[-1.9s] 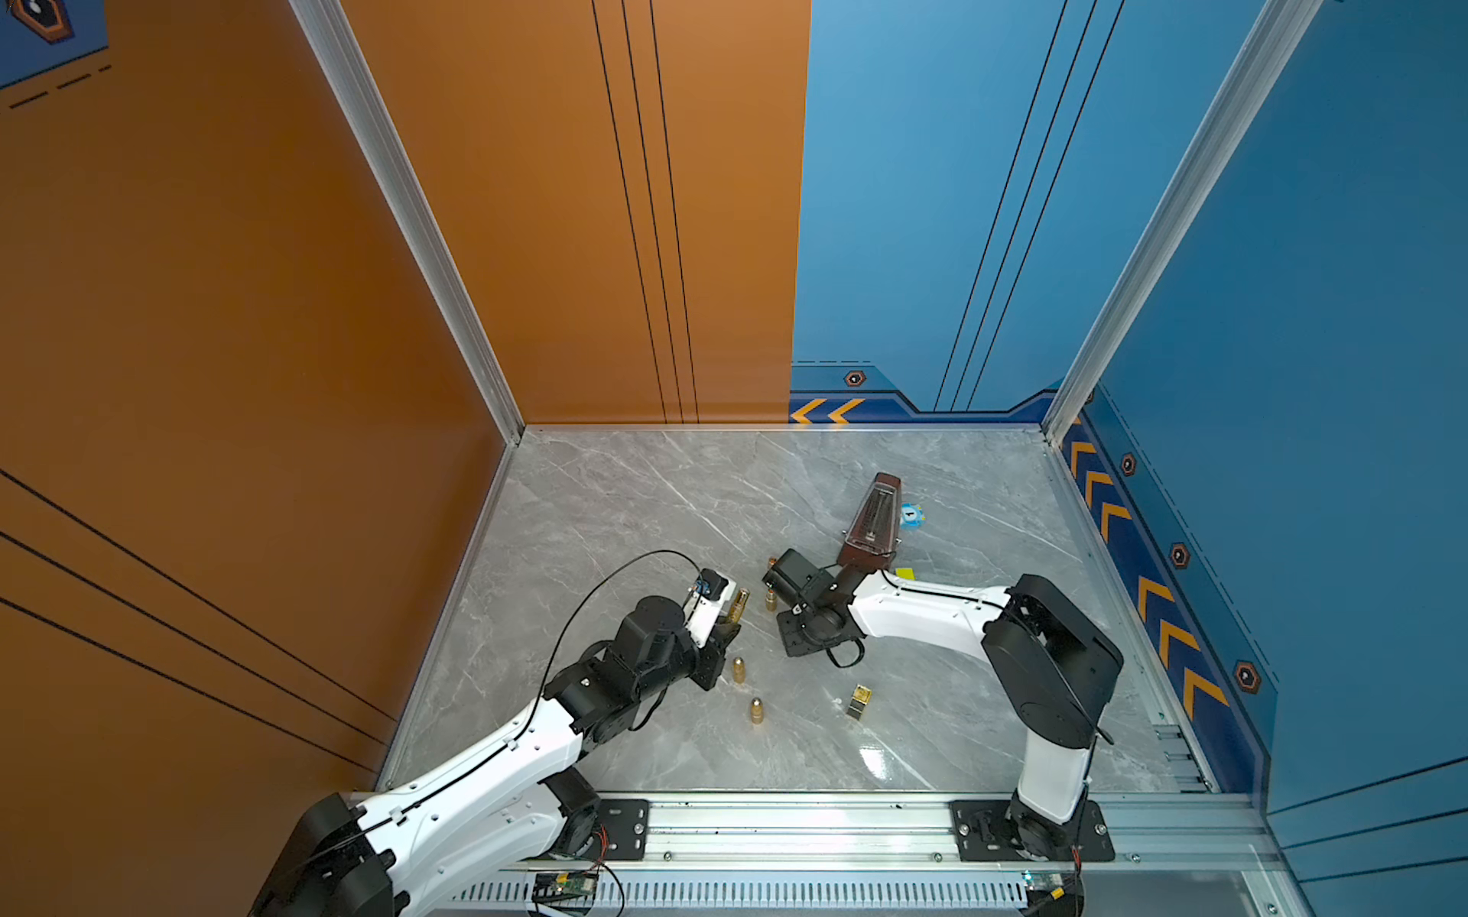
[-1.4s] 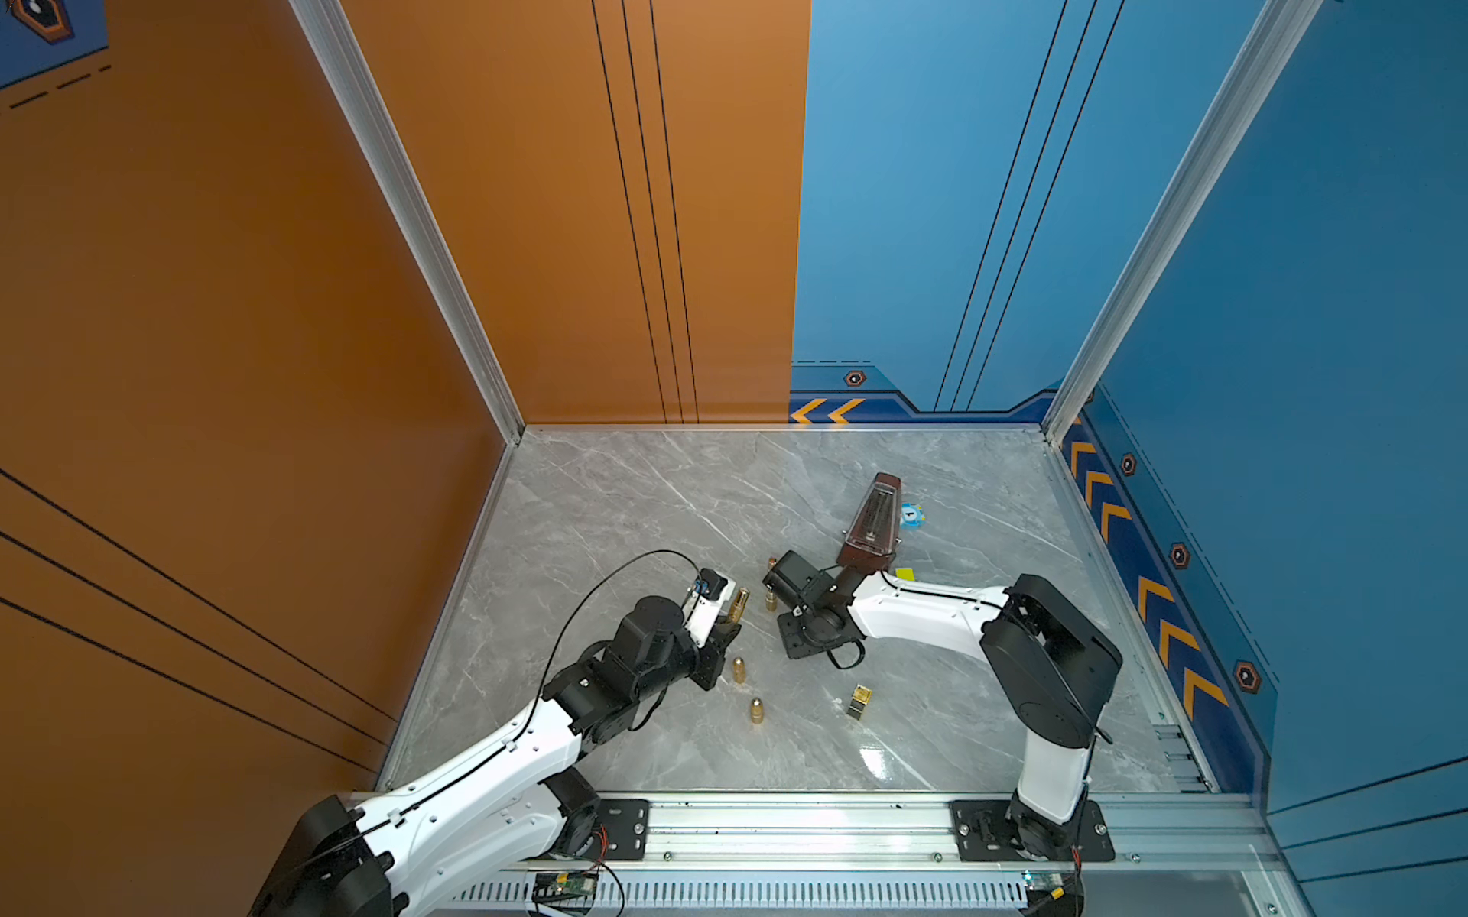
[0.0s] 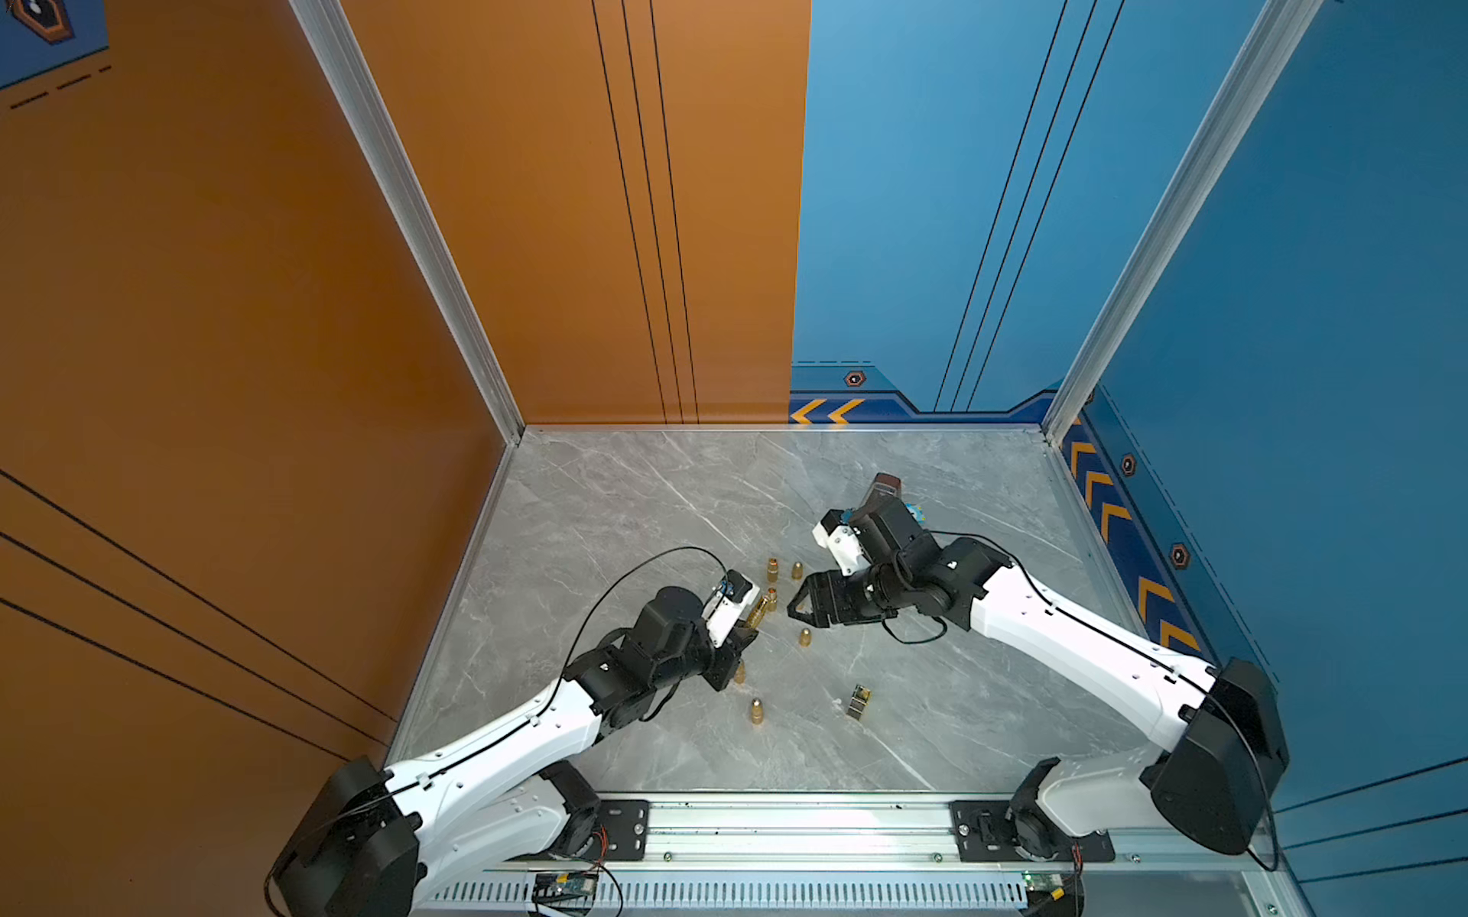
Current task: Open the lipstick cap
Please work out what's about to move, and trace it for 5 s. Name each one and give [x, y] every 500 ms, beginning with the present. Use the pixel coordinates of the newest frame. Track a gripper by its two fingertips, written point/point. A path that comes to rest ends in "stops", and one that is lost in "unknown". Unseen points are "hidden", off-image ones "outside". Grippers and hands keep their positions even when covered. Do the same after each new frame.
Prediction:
robot's left gripper: [748, 627]/[755, 634] [765, 628]/[772, 636] [770, 628]/[777, 636] [769, 626]/[776, 634] [755, 610]/[773, 629] [703, 610]/[743, 635] [682, 610]/[733, 635] stops
robot's right gripper: [790, 611]/[824, 609] [766, 616]/[789, 617] [763, 620]/[777, 621] [766, 621]/[775, 621] [778, 606]/[787, 605] [781, 608]/[791, 605] [772, 630]/[782, 626] [768, 632]/[778, 629] stops

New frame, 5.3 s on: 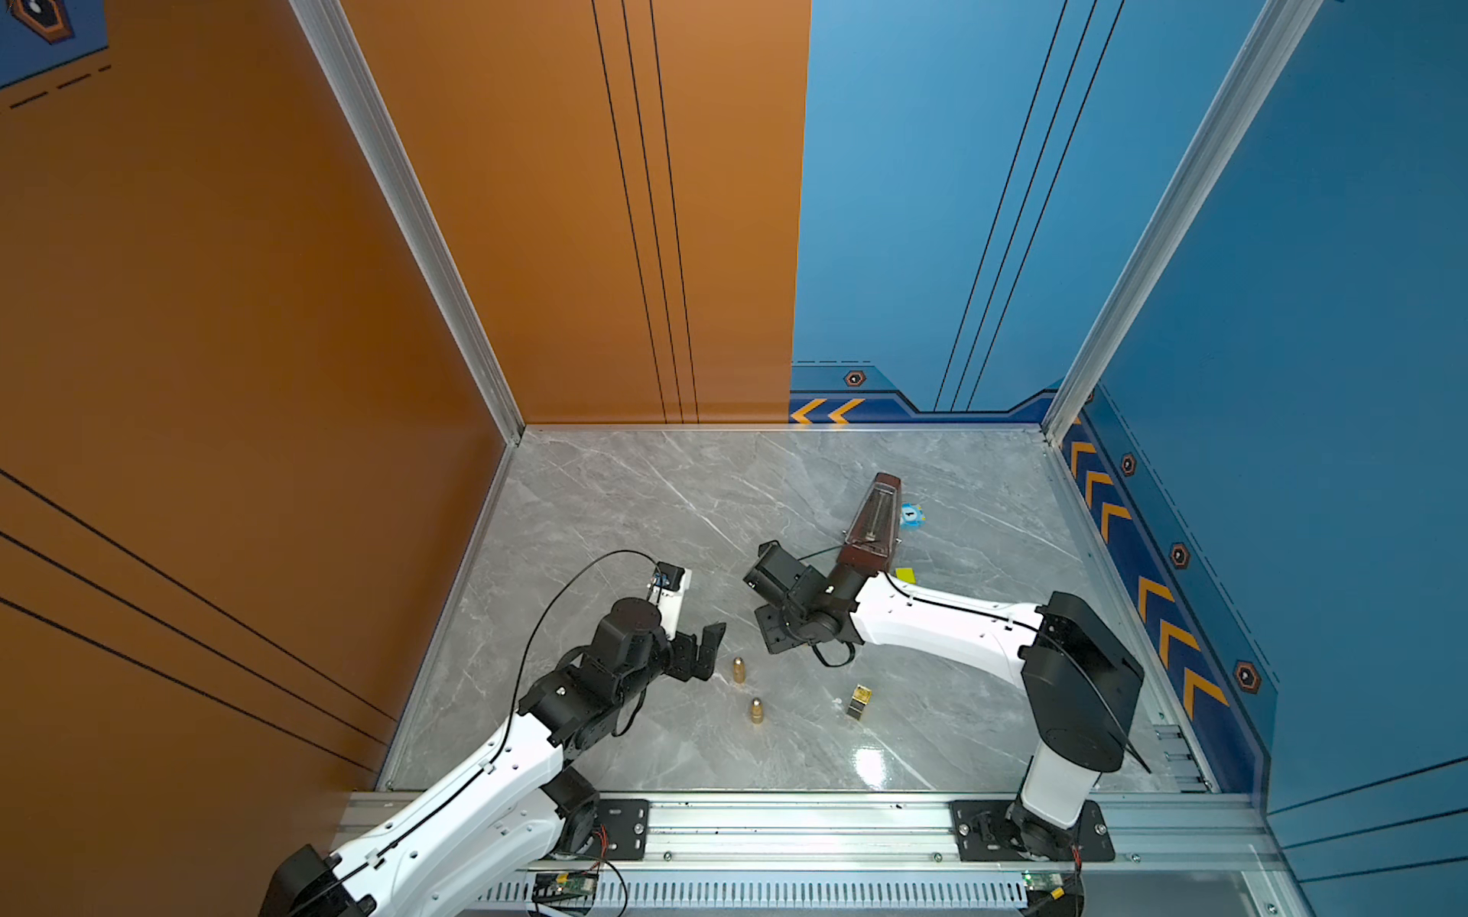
gold lipstick cap: [739, 667] [739, 667] hidden hidden hidden hidden hidden [789, 619] stops
gold lipstick base: [739, 676] [739, 676] hidden hidden hidden hidden hidden [780, 626] stops
robot's left gripper: [669, 607]/[723, 628] [653, 612]/[709, 626] [637, 620]/[694, 628] [634, 620]/[691, 627] [633, 620]/[691, 626] [634, 621]/[691, 627] [650, 618]/[705, 629] [715, 620]/[761, 652] [765, 629]/[786, 654] [778, 634]/[785, 643] [774, 628]/[782, 637]
robot's right gripper: [766, 630]/[794, 619] [749, 639]/[784, 626] [727, 672]/[761, 658] [728, 675]/[749, 667] [735, 674]/[746, 668] [735, 671]/[745, 666] [744, 634]/[755, 630] [785, 617]/[795, 616] [779, 630]/[788, 630] stops

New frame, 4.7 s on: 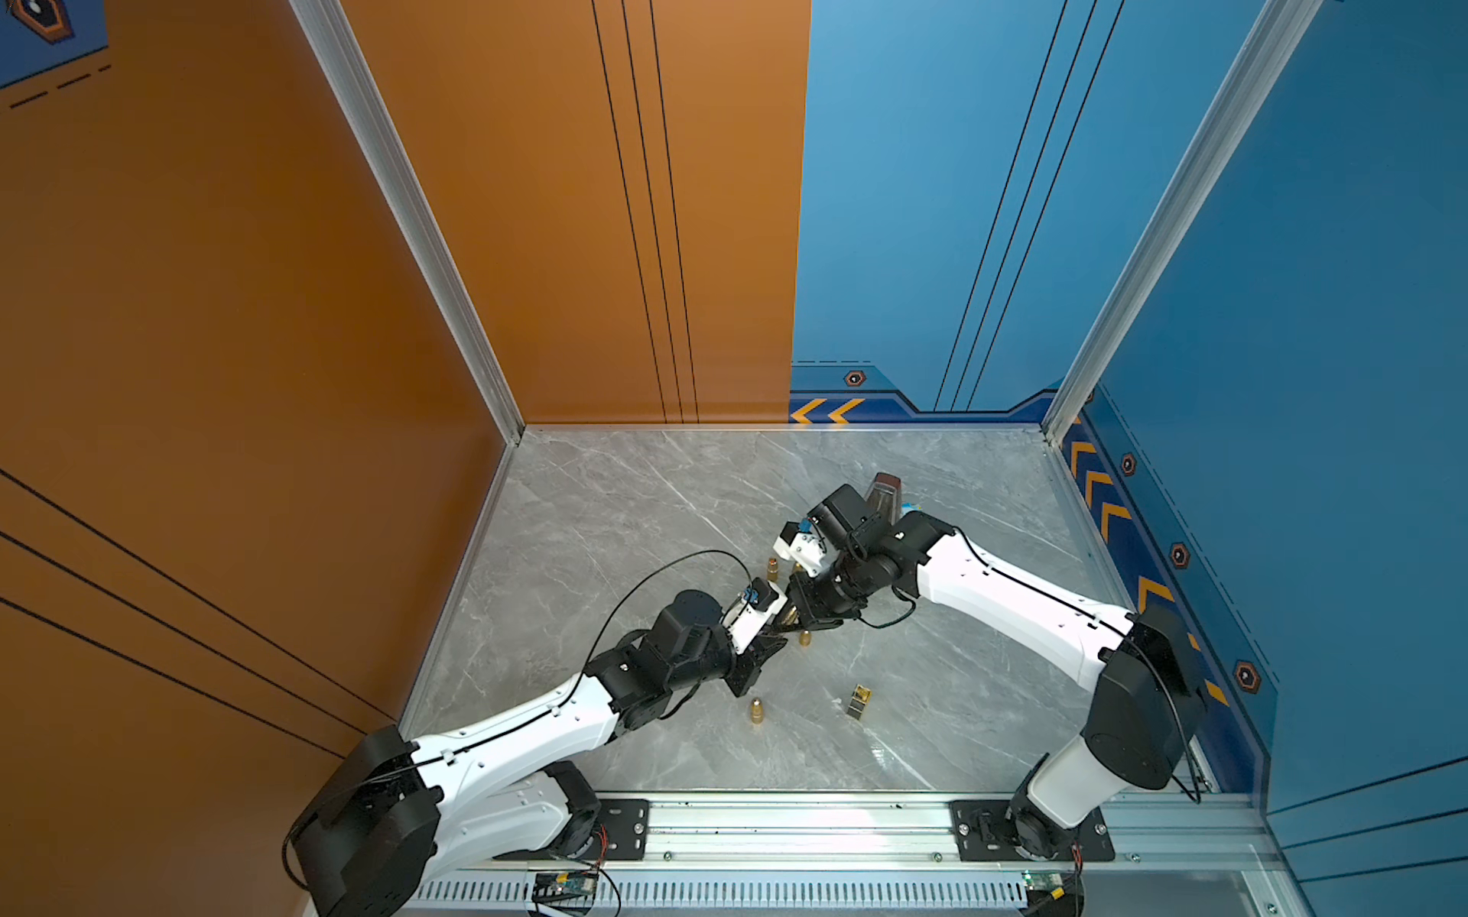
gold lipstick cap: [789, 617] [786, 616] [783, 615] [782, 613] [782, 611] [782, 608] [783, 598] [806, 582] [837, 598] hidden hidden
robot's right gripper: [775, 629]/[783, 628] [772, 623]/[788, 622] [776, 619]/[787, 618] [776, 619]/[787, 617] [773, 615]/[783, 613] [773, 612]/[781, 611] [776, 604]/[784, 603] [799, 581]/[807, 580] [844, 604]/[854, 603] [858, 625]/[868, 624] [858, 628]/[868, 627]

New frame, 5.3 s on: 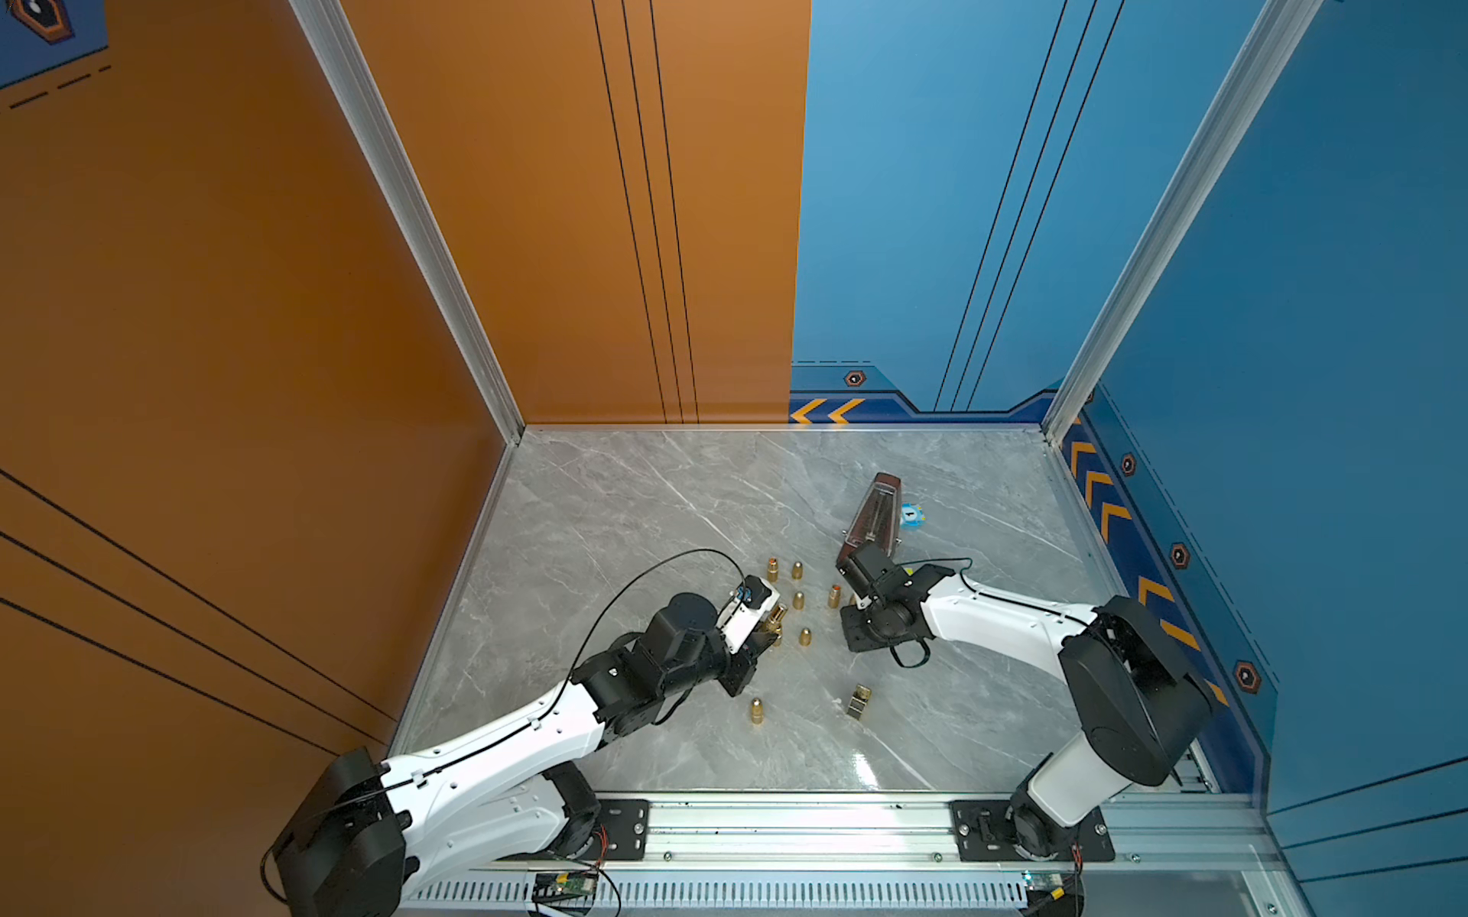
gold lipstick base: [773, 619] [773, 619] [773, 619] [778, 617] [784, 617] [784, 617] [784, 617] [810, 612] hidden hidden hidden
robot's right gripper: [855, 635]/[865, 633] [849, 640]/[867, 636] [845, 621]/[875, 616] [815, 610]/[846, 606] [777, 622]/[803, 620] [770, 623]/[784, 622] [774, 622]/[782, 621] [808, 606]/[817, 605] [830, 618]/[840, 615] [833, 626]/[843, 623] [832, 630]/[842, 627]

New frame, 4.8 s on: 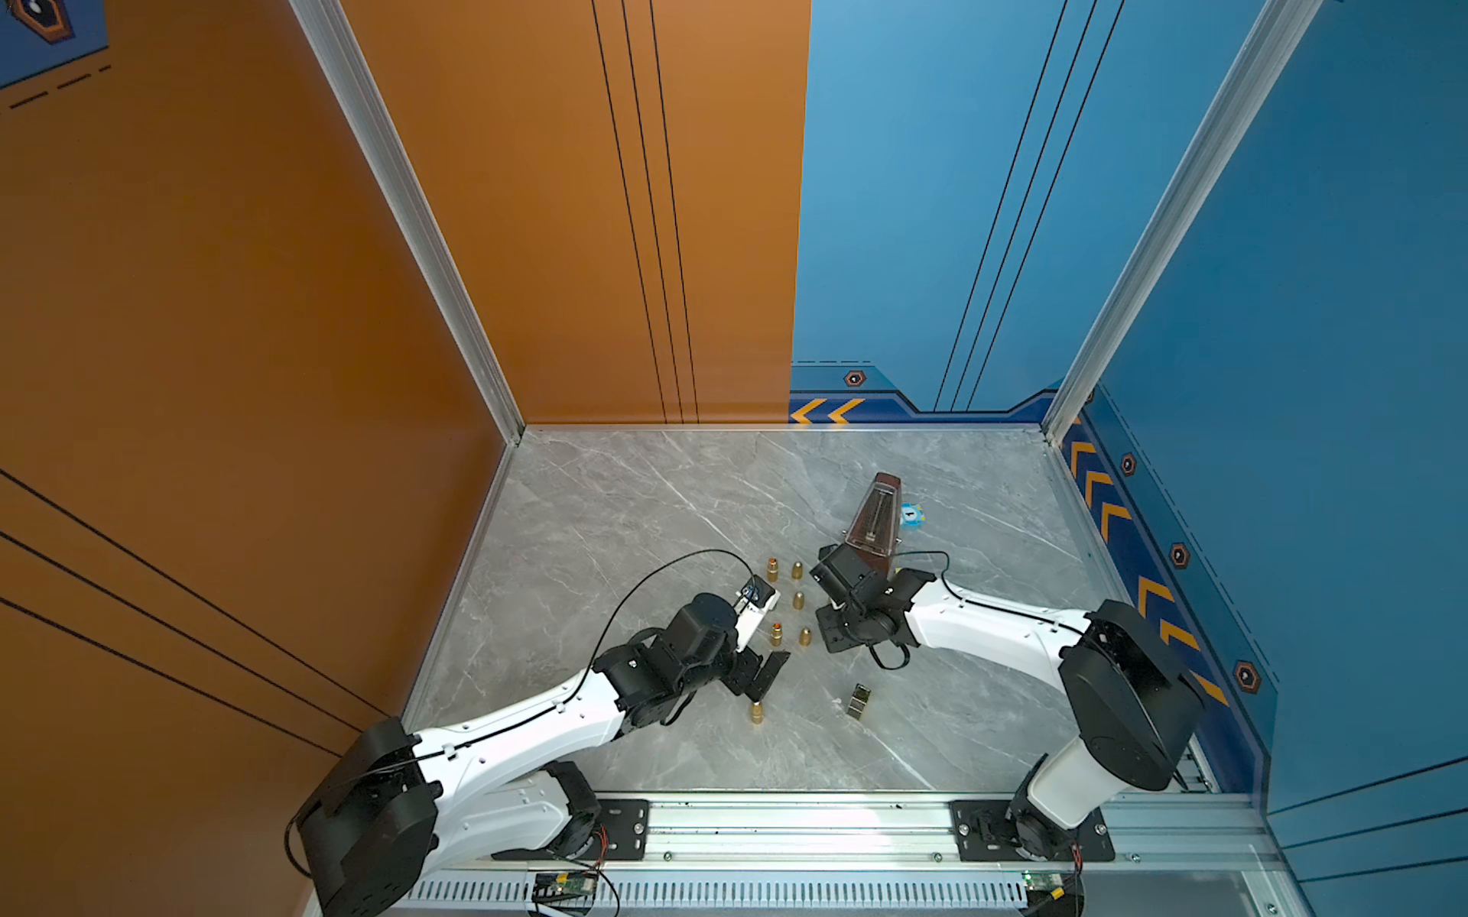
robot's left gripper: [742, 615]/[787, 657] [742, 615]/[787, 656] [742, 613]/[787, 655] [742, 613]/[787, 654] [734, 613]/[780, 654] [700, 621]/[752, 654] [670, 636]/[726, 661] [660, 639]/[716, 659] [658, 638]/[715, 658] [658, 639]/[714, 658] [671, 645]/[725, 669]
robot's right gripper: [832, 628]/[842, 625] [832, 631]/[842, 628] [830, 630]/[841, 626] [829, 632]/[842, 628] [825, 635]/[847, 627] [794, 645]/[825, 635] [746, 702]/[781, 685] [745, 715]/[772, 701] [749, 717]/[766, 708] [751, 715]/[761, 709] [765, 674]/[775, 669]

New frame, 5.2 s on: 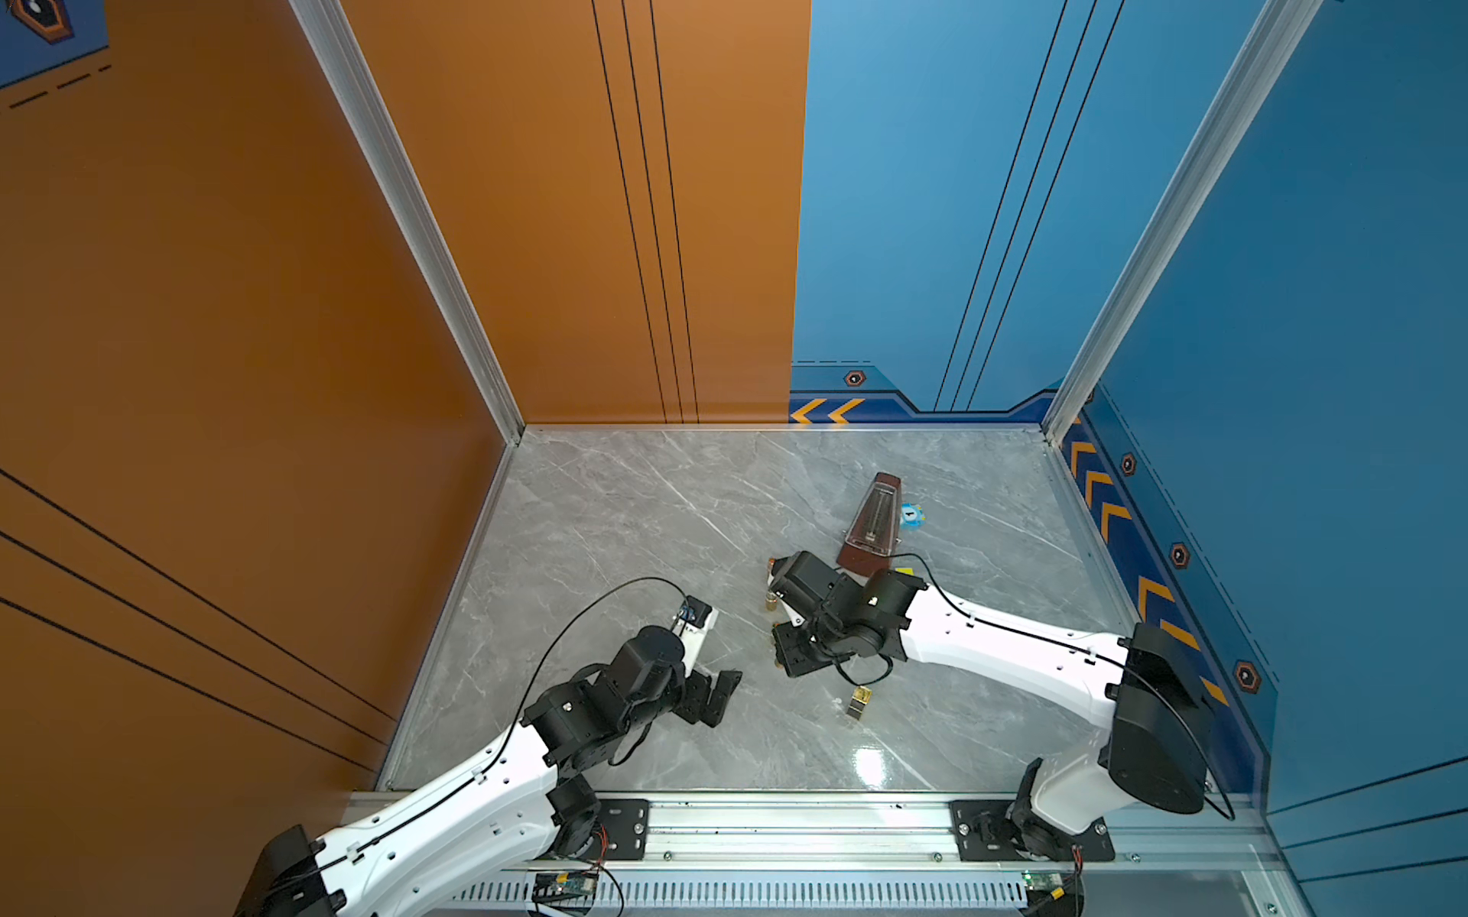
gold lipstick cap: hidden [791, 646] [791, 646] [791, 644] [790, 642] [789, 640] [793, 636] [802, 629] [810, 624] hidden hidden
gold lipstick base: hidden [784, 653] [782, 653] [781, 653] [781, 652] [780, 651] [779, 651] [773, 652] [766, 653] [755, 653] [748, 653]
robot's left gripper: [689, 647]/[739, 677] [741, 657]/[773, 692] [773, 653]/[789, 673] [783, 658]/[790, 667] [781, 656]/[789, 665] [780, 657]/[786, 667] [779, 657]/[786, 667] [776, 652]/[783, 661] [758, 659]/[766, 669] [749, 660]/[756, 669] [744, 658]/[752, 667]
robot's right gripper: [779, 659]/[790, 655] [787, 648]/[797, 646] [782, 657]/[791, 656] [779, 652]/[788, 651] [785, 638]/[799, 637] [781, 640]/[796, 639] [782, 639]/[790, 639] [786, 630]/[794, 629] [807, 633]/[816, 632] [808, 667]/[817, 664] [812, 671]/[822, 667]

